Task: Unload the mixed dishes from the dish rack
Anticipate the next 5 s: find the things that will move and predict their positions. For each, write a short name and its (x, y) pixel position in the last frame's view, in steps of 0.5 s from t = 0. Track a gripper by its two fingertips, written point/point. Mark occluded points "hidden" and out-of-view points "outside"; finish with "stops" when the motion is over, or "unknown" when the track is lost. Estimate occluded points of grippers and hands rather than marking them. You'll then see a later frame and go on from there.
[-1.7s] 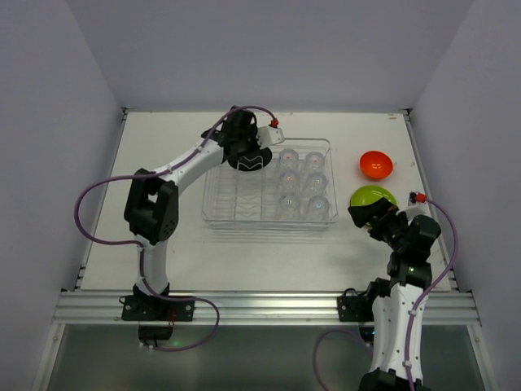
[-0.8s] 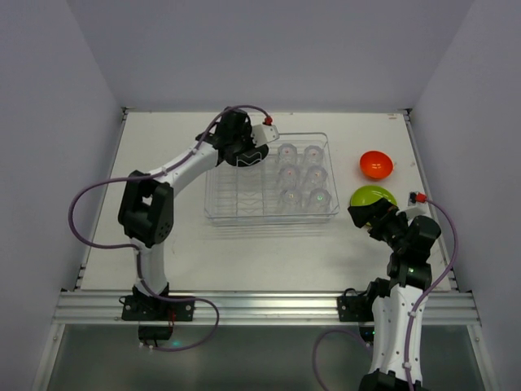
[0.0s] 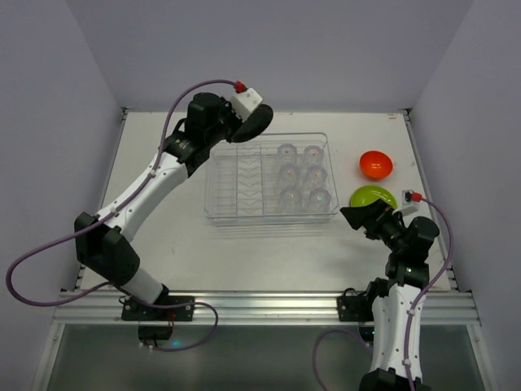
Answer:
black plate: (251, 124) (275, 172) (286, 196) (282, 199) (278, 196) (289, 195) (358, 176) (385, 189) (380, 204) (377, 206) (375, 205)
robot's left gripper: (237, 116)/(237, 117) (259, 179)/(259, 179) (271, 202)/(271, 201) (264, 203)/(264, 203) (260, 201)/(260, 201) (220, 187)/(239, 181) (145, 195)/(169, 192) (161, 207)/(191, 208) stops
robot's right gripper: (342, 208)/(356, 215) (327, 212)/(336, 208) (311, 203)/(321, 202) (303, 203)/(307, 202) (299, 197)/(300, 197) (308, 201)/(308, 201) (370, 191)/(371, 191) (395, 206)/(396, 206) (389, 219)/(389, 220) (382, 210)/(388, 224) (377, 205)/(392, 226)

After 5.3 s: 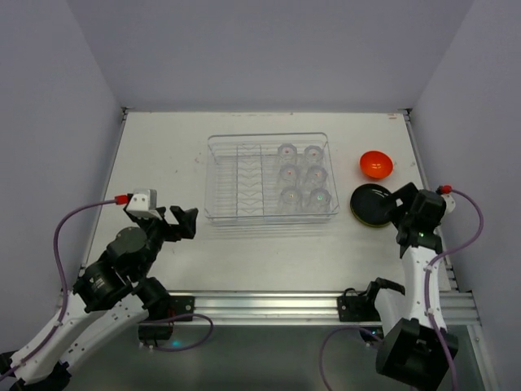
robot's left gripper: (165, 207)/(195, 208) (148, 212)/(179, 204) (151, 211)/(182, 202) (149, 209)/(180, 201) (154, 209)/(185, 201) stops
robot's right gripper: (385, 198)/(401, 221) (382, 188)/(399, 210) (386, 172)/(402, 194) (390, 159)/(404, 180) (386, 168)/(399, 185) (385, 167)/(397, 182) (389, 159)/(405, 177) (313, 162)/(337, 169) (274, 194)/(302, 192) (275, 198)/(302, 195) (278, 197)/(298, 194)

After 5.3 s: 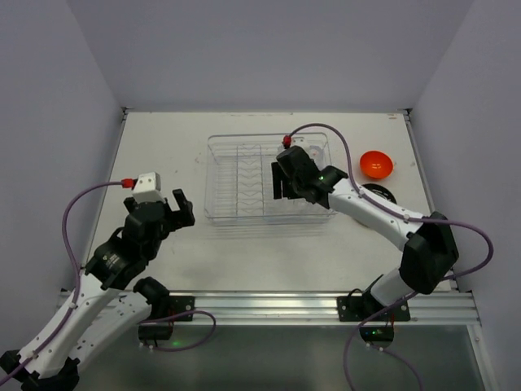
clear glass: (290, 195) (279, 190) (274, 200) (258, 198) (191, 151) (149, 147) (143, 160) stops
robot's left gripper: (159, 208)/(190, 203) (235, 198)/(249, 210) (264, 213)/(261, 228) (263, 221)/(263, 221) (209, 149)/(209, 149) (155, 148)/(155, 148) (148, 155)/(151, 154) (137, 152)/(163, 145) (146, 168)/(177, 161) (152, 201)/(181, 195) (153, 197)/(182, 193)
robot's right gripper: (278, 190)/(298, 188) (281, 186)/(298, 181) (275, 202)/(284, 193) (272, 213)/(280, 195) (314, 186)/(340, 186) (313, 195)/(342, 192) (313, 202)/(341, 198) (313, 204)/(341, 200) (312, 200)/(340, 199) (306, 189)/(333, 189) (306, 191)/(334, 194)

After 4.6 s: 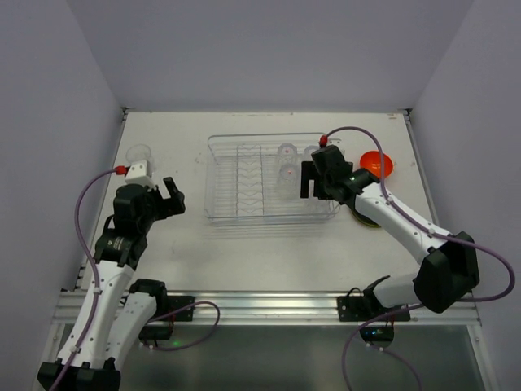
clear glass: (318, 201) (318, 201) (318, 201) (318, 199) (318, 198) (306, 199) (292, 200) (282, 204) (271, 201) (201, 126) (173, 137)
robot's left gripper: (153, 200)/(182, 195) (154, 197)/(183, 193) (155, 197)/(184, 193) (155, 197)/(184, 193) (156, 197)/(185, 193) (161, 197)/(189, 195) (219, 193)/(231, 200) (270, 212)/(271, 225) (278, 223)/(278, 223) (196, 127)/(197, 127) (185, 143)/(186, 143)
robot's right gripper: (306, 190)/(335, 191) (306, 192)/(333, 195) (307, 196)/(331, 200) (308, 198)/(329, 202) (306, 193)/(327, 198) (304, 185)/(325, 189) (291, 196)/(304, 192) (282, 204)/(288, 196) (286, 216)/(290, 202) (314, 181)/(340, 184) (321, 190)/(349, 192)

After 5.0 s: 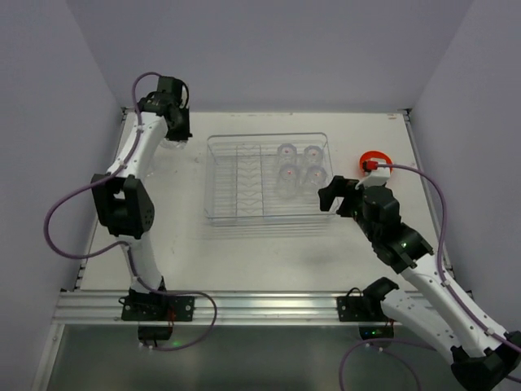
clear glass: (173, 135) (174, 151) (175, 158) stops
robot's left gripper: (184, 140)/(185, 140) (186, 155)/(187, 155) (182, 160)/(187, 160) (171, 146)/(196, 146) (148, 165)/(178, 157) (142, 195)/(172, 186) (147, 194)/(177, 187) (151, 194)/(180, 188) (153, 193)/(182, 187) (157, 193)/(186, 188) (235, 190)/(245, 202)
robot's right gripper: (320, 190)/(349, 192) (319, 193)/(347, 193) (319, 193)/(347, 194) (316, 194)/(344, 194) (299, 201)/(323, 198) (279, 172)/(308, 173) (273, 170)/(301, 164) (275, 179)/(300, 170) (278, 183)/(296, 176) (279, 180)/(298, 173) (279, 188)/(292, 180)

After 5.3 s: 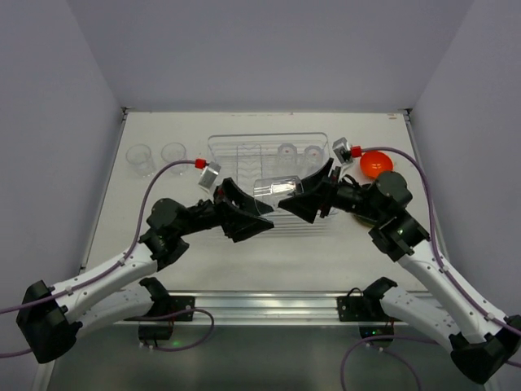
clear glass: (278, 191) (274, 190) (230, 191) (185, 191) (141, 192) (136, 192) (136, 192) hidden hidden hidden hidden
robot's left gripper: (273, 208)/(273, 222) (272, 205)/(272, 205) (160, 172)/(160, 172) (147, 198)/(148, 198) (145, 189)/(147, 188) (142, 187)/(156, 181) (139, 162)/(169, 154) (157, 197)/(187, 196) (160, 193)/(189, 192) (162, 193)/(191, 192) (165, 193)/(194, 193)
robot's right gripper: (280, 201)/(287, 187) (284, 197)/(297, 179) (309, 170)/(338, 171) (316, 168)/(346, 169) (317, 169)/(347, 169) (315, 171)/(345, 170) (305, 181)/(334, 179) (304, 180)/(333, 177) (299, 174)/(326, 166) (298, 177)/(323, 168) (298, 181)/(322, 172)

